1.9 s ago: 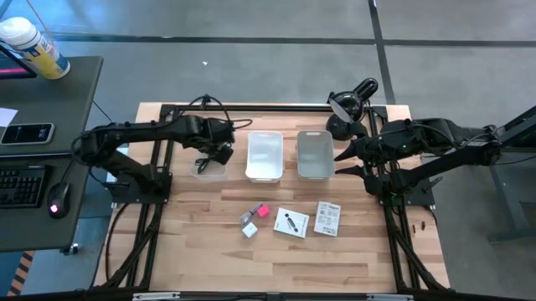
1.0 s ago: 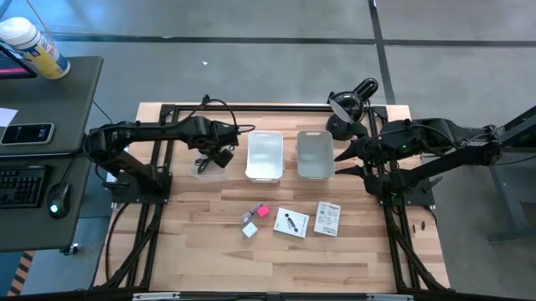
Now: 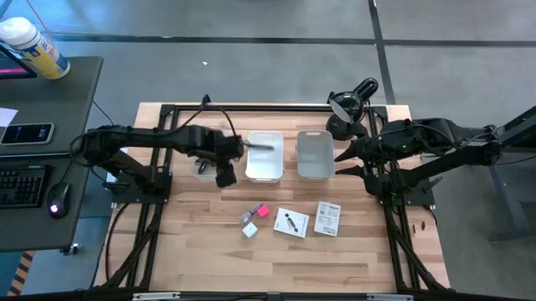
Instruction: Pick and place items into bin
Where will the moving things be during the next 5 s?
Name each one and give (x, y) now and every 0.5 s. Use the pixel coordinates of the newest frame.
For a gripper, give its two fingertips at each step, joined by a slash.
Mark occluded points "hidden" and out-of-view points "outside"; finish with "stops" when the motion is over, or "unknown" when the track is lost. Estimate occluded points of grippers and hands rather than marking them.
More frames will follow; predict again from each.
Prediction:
robot's left gripper: (229, 161)/(231, 168) (246, 192)/(245, 198) (245, 207)/(245, 213) (247, 207)/(249, 218) (249, 207)/(251, 220) (250, 208)/(251, 220) (249, 206)/(251, 217) stops

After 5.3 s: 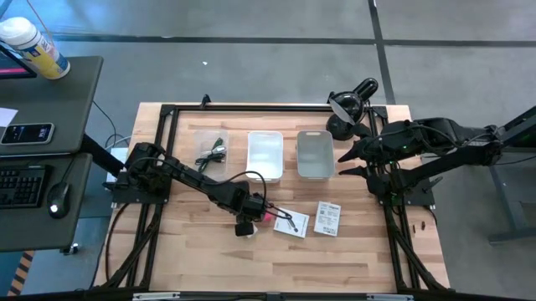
robot's left gripper: (248, 209)/(248, 216) (249, 210)/(249, 216) (249, 212)/(249, 212) (246, 210)/(246, 210) (247, 203)/(247, 203) (237, 184)/(237, 184) (221, 153)/(221, 153) (213, 144)/(213, 144) (209, 154)/(209, 154) (208, 152)/(210, 154) (213, 153)/(217, 161)

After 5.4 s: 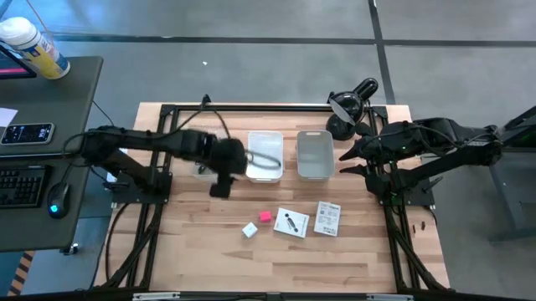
robot's left gripper: (240, 171)/(238, 179) (249, 194)/(246, 201) (248, 204)/(245, 211) (262, 220)/(260, 227) (266, 216)/(265, 223) (267, 212)/(265, 227) (270, 208)/(267, 222) (270, 211)/(267, 224) stops
robot's right gripper: (340, 171)/(338, 161) (339, 168)/(338, 159) (356, 177)/(355, 168) (365, 184)/(363, 176) (363, 182)/(362, 174) (361, 178)/(360, 170) stops

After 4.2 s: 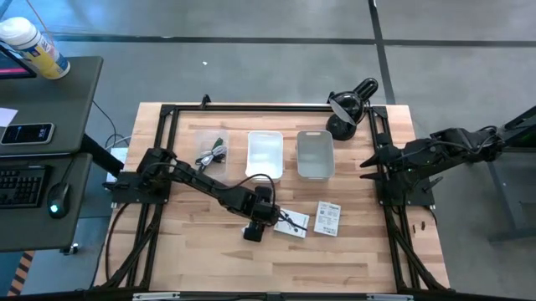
robot's left gripper: (268, 212)/(265, 225) (268, 213)/(265, 224) (268, 214)/(266, 223) (272, 213)/(269, 222) (282, 184)/(278, 192) (274, 151)/(271, 160) (274, 140)/(272, 148) (276, 144)/(273, 152) (277, 147)/(274, 154) stops

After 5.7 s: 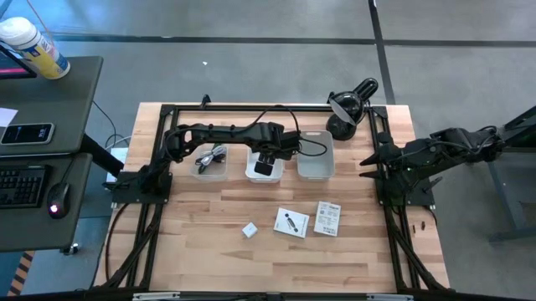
robot's left gripper: (272, 148)/(269, 155) (272, 144)/(268, 157) (262, 153)/(259, 164) (274, 145)/(271, 155) (276, 163)/(271, 173) (269, 197)/(263, 207) (256, 221)/(251, 231) (251, 228)/(251, 239) (249, 224)/(251, 234) (250, 224)/(253, 235) (245, 227)/(247, 237)

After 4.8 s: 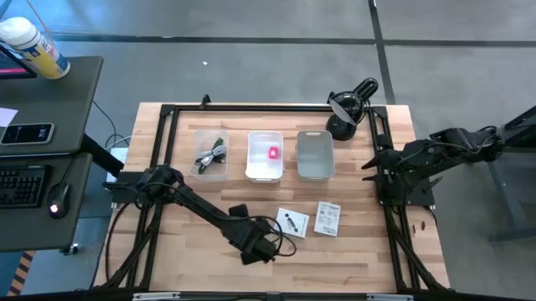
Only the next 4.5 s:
robot's left gripper: (245, 228)/(247, 238) (243, 226)/(245, 236) (247, 225)/(249, 236) (247, 223)/(250, 241) (244, 220)/(248, 241) (249, 222)/(252, 240) (249, 224)/(251, 236) (249, 226)/(250, 236) (251, 221)/(252, 226) (258, 223)/(257, 228)

